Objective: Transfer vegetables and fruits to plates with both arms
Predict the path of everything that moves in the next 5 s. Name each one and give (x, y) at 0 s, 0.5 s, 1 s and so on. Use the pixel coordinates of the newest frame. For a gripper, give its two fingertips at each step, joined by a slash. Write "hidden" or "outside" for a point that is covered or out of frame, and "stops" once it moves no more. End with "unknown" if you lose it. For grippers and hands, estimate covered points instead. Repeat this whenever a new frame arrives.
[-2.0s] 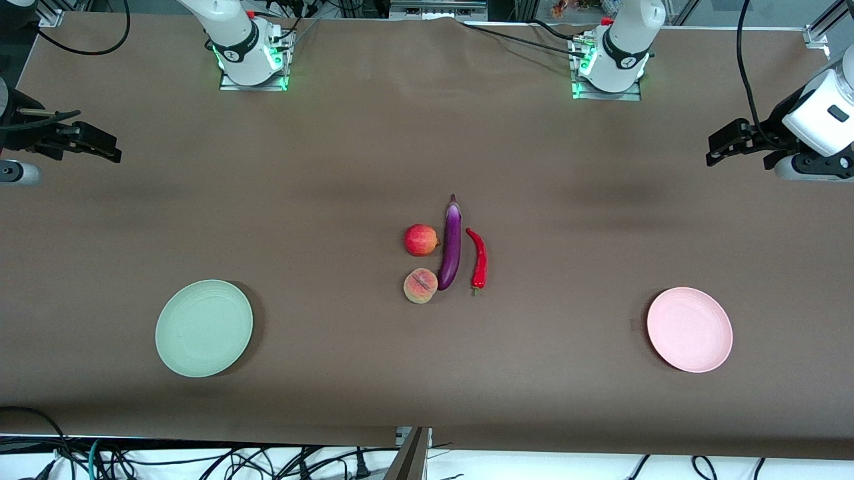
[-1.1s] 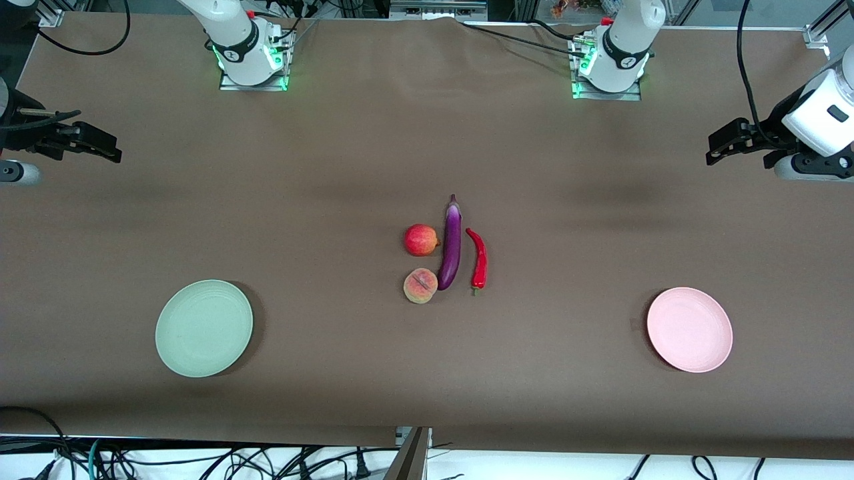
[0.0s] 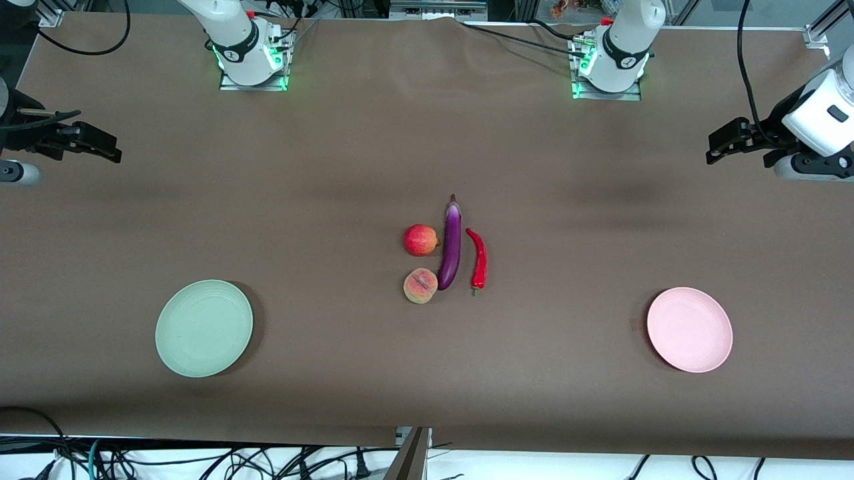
red chili pepper: (479, 260) (479, 260) (479, 260) (479, 260) (479, 260) (479, 260) (479, 260) (479, 260) (479, 260) (480, 261) (519, 274)
robot's left gripper: (709, 159)/(762, 162) (709, 158)/(761, 160) (708, 155)/(760, 158) (708, 155)/(761, 158) (700, 161)/(751, 162) (693, 159)/(744, 163) (607, 194)/(651, 202) (523, 228)/(562, 230) (477, 249)/(511, 252) (472, 258)/(490, 260) (499, 270)/(507, 271)
robot's right gripper: (63, 155)/(117, 158) (63, 155)/(117, 158) (63, 156)/(117, 158) (63, 156)/(117, 158) (72, 161)/(124, 163) (101, 177)/(151, 176) (119, 184)/(168, 182) (215, 222)/(259, 222) (260, 244)/(299, 247) (311, 242)/(348, 243) (354, 236)/(390, 237)

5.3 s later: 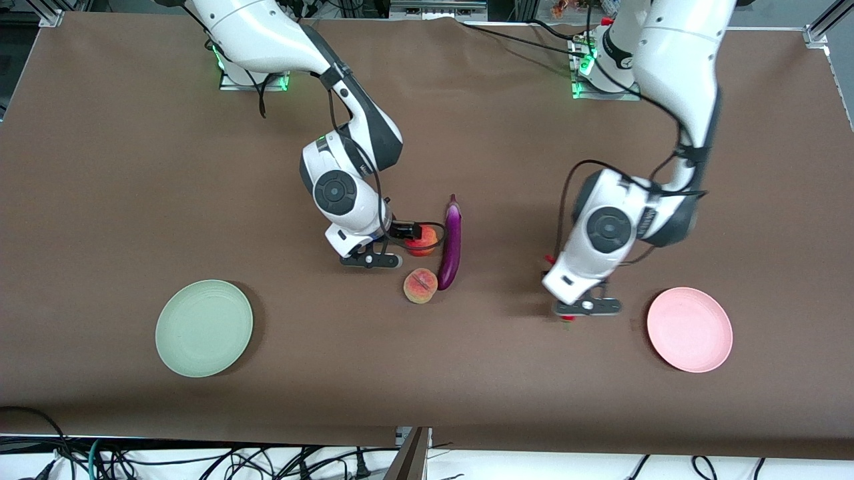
red chili pepper: (564, 289) (629, 302) (693, 315) (705, 321) (706, 326) stops
purple eggplant: (451, 245) (451, 245) (451, 245) (451, 245) (451, 245) (451, 245) (451, 245) (451, 245) (451, 245) (454, 245) (505, 268)
red pomegranate: (422, 240) (422, 240) (422, 240) (422, 240) (422, 240) (419, 244) (350, 266) (279, 283) (207, 300) (188, 308) (182, 312)
robot's left gripper: (560, 288)/(568, 288) (654, 299)/(664, 300) (703, 312)/(713, 314) (706, 319)/(716, 321) (700, 323)/(721, 327) (685, 319)/(728, 328) (638, 294)/(680, 300) (519, 255)/(558, 259) (440, 233)/(475, 236) (445, 235)/(464, 237) (481, 252)/(495, 251)
robot's right gripper: (375, 236)/(410, 238) (389, 238)/(423, 241) (400, 240)/(434, 243) (402, 240)/(435, 243) (401, 241)/(434, 242) (403, 246)/(432, 247) (331, 266)/(364, 264) (222, 293)/(254, 283) (192, 306)/(222, 294) (166, 314)/(198, 303) (162, 317)/(195, 305)

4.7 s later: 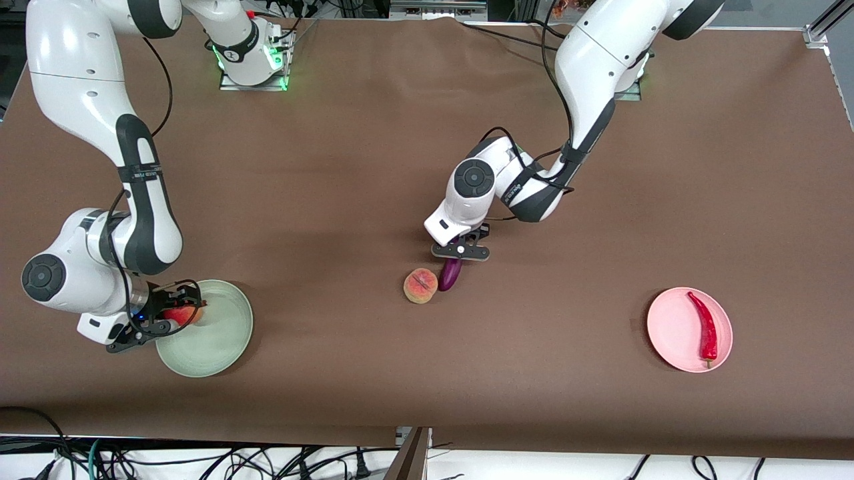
purple eggplant: (455, 245) (528, 279) (632, 304) (696, 308) stops
yellow-pink peach: (420, 285) (420, 285) (420, 285) (420, 285) (420, 285) (420, 285) (424, 285) (425, 288) (398, 299) (305, 319) (238, 320)
robot's left gripper: (449, 237)/(463, 238) (509, 265)/(523, 263) (621, 291)/(636, 288) (690, 297)/(706, 295) (683, 302)/(697, 301) (673, 304)/(699, 302) (667, 300)/(709, 298) (683, 262)/(731, 258) (709, 211)/(763, 213) (713, 167)/(769, 169) (705, 161)/(760, 164)
robot's right gripper: (165, 316)/(196, 304) (159, 319)/(195, 306) (200, 318)/(237, 303) (294, 295)/(331, 287) (376, 286)/(412, 285) (395, 285)/(430, 285) (404, 285)/(439, 284) (409, 289)/(439, 287) (384, 297)/(414, 297) (285, 323)/(317, 318) (218, 330)/(249, 318)

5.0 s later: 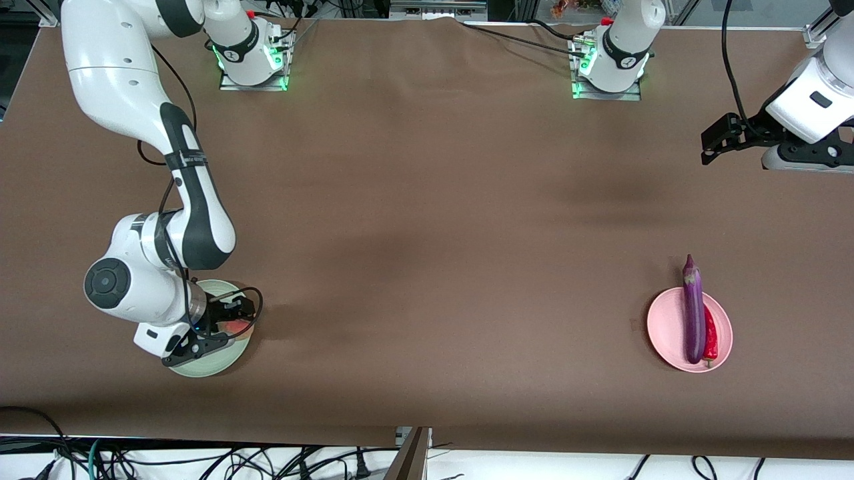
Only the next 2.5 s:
robot's right gripper: (217, 329)/(248, 318) (200, 331)/(230, 318) (196, 328)/(232, 310) (155, 272)/(198, 258) (114, 198)/(165, 194) (78, 151)/(133, 150)

